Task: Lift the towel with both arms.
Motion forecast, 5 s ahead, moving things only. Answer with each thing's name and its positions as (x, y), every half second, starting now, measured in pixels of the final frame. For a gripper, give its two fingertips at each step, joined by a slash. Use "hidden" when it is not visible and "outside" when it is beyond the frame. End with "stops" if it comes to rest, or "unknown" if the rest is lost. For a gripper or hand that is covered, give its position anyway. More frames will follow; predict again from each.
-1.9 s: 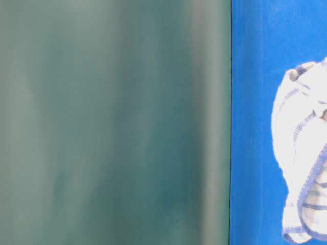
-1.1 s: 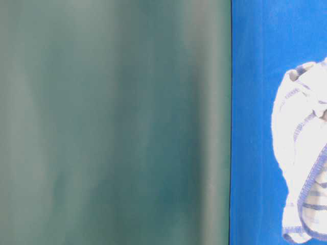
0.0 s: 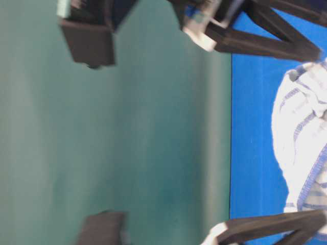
white towel with blue stripes: (305, 149) (305, 144) (305, 144) (283, 155) (239, 157) (160, 147) (117, 135) (230, 131) (310, 143) stops
right gripper: (320, 55)/(326, 22) (326, 83)/(326, 69) (326, 82)/(326, 76) (266, 86)/(268, 81) (228, 88)/(230, 83) outside outside outside (72, 65)/(80, 48) (230, 39)/(245, 9) (317, 28)/(326, 0)
left gripper: (325, 216)/(326, 244) (326, 183)/(326, 199) (326, 174)/(326, 180) (262, 201)/(262, 207) (221, 218)/(222, 225) outside outside (13, 220)/(15, 225) (96, 220)/(106, 234) (254, 209)/(267, 243) (326, 196)/(326, 234)

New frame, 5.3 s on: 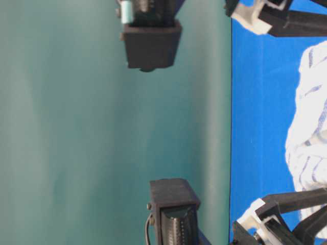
white towel with blue stripes: (310, 143) (310, 141) (221, 141) (132, 145) (62, 153) (83, 145) (178, 132) (274, 118) (312, 112) (312, 113) (313, 119)
right gripper: (326, 30)/(326, 0) (326, 30)/(326, 23) (178, 39)/(180, 34) (87, 45)/(89, 40) outside outside outside (199, 52)/(225, 34) (277, 55)/(305, 34) (326, 66)/(326, 53) (326, 67)/(326, 63)
left gripper: (326, 192)/(326, 226) (326, 208)/(326, 214) outside outside outside outside outside (203, 193)/(228, 232) (295, 184)/(326, 219) (326, 177)/(326, 206) (326, 191)/(326, 198)

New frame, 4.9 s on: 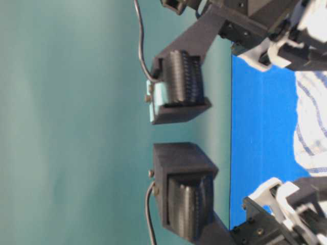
white towel with blue stripes: (313, 114) (277, 133) (165, 139) (107, 140) (188, 139) (270, 138) (305, 138) (305, 138) (305, 138) (305, 138) (275, 142)
right gripper: (326, 65)/(326, 61) (254, 70)/(255, 66) (147, 69)/(151, 65) outside outside outside outside (207, 70)/(222, 54) (316, 77)/(326, 62) (326, 78)/(326, 73) (261, 79)/(263, 75)
left gripper: (326, 181)/(326, 188) (245, 222)/(246, 228) (126, 237)/(128, 242) outside outside outside outside (233, 237)/(240, 244) (326, 236)/(326, 244) (326, 235)/(326, 244) (260, 235)/(261, 242)

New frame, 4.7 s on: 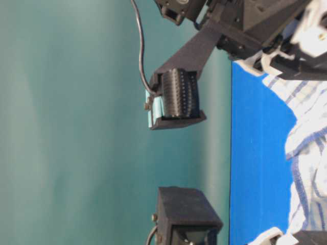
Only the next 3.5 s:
white towel with blue stripes: (305, 138) (254, 144) (183, 149) (132, 147) (102, 142) (179, 132) (309, 125) (309, 126)
right gripper: (326, 78)/(326, 73) (214, 80)/(216, 75) (82, 79)/(86, 73) outside outside outside outside (101, 68)/(106, 53)
left gripper: (326, 236)/(326, 243) (212, 235)/(213, 241) (72, 232)/(75, 238) outside outside outside outside (148, 241)/(153, 244)

